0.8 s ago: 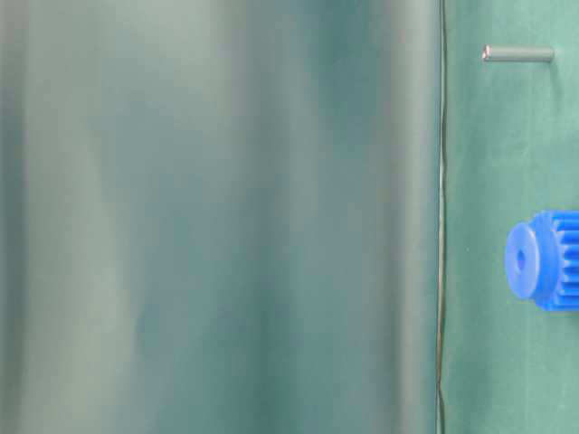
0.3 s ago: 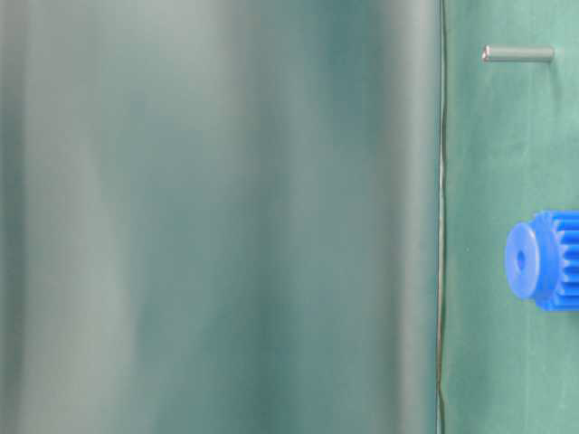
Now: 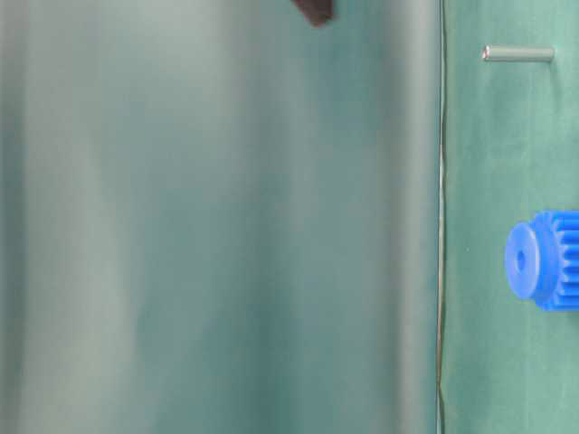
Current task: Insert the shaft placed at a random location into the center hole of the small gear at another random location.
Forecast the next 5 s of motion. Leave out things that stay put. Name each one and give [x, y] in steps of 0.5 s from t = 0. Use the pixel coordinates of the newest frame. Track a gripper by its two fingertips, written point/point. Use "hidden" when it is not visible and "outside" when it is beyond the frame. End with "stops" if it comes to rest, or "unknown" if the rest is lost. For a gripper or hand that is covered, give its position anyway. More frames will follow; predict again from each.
silver metal shaft: [518, 54] [518, 54] [516, 55] [516, 57] [491, 105] [458, 165] [437, 219] [459, 244] [481, 270] [486, 269] [472, 268]
black robot gripper: [318, 23]/[312, 16] [449, 55]/[430, 48] [486, 65]/[477, 61] [491, 71]/[485, 69] [464, 119]/[458, 116] [429, 179]/[425, 175] [406, 231]/[402, 227] [427, 257]/[423, 252] [448, 284]/[443, 278] [453, 285]/[449, 279] [439, 282]/[435, 277]

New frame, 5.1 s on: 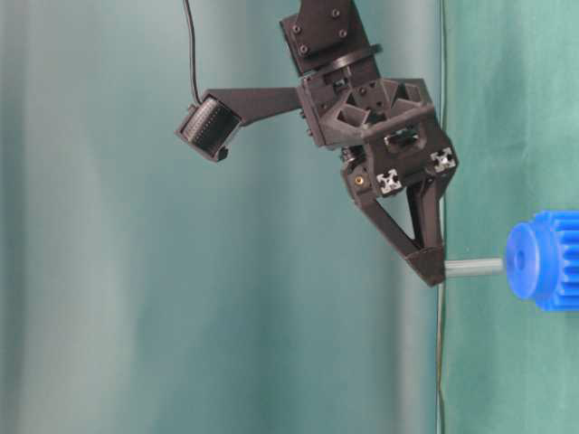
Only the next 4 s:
silver metal shaft: [469, 268] [487, 269] [460, 263] [462, 261] [502, 264] [533, 261] [537, 261] [541, 261] [545, 261]
black robot gripper: [435, 281]/[431, 276] [452, 281]/[448, 276] [423, 275]/[419, 269] [427, 273]/[422, 268] [467, 278]/[463, 273] [499, 274]/[495, 269] [485, 269]/[478, 262] [471, 265]/[461, 255] [456, 260]/[443, 248]

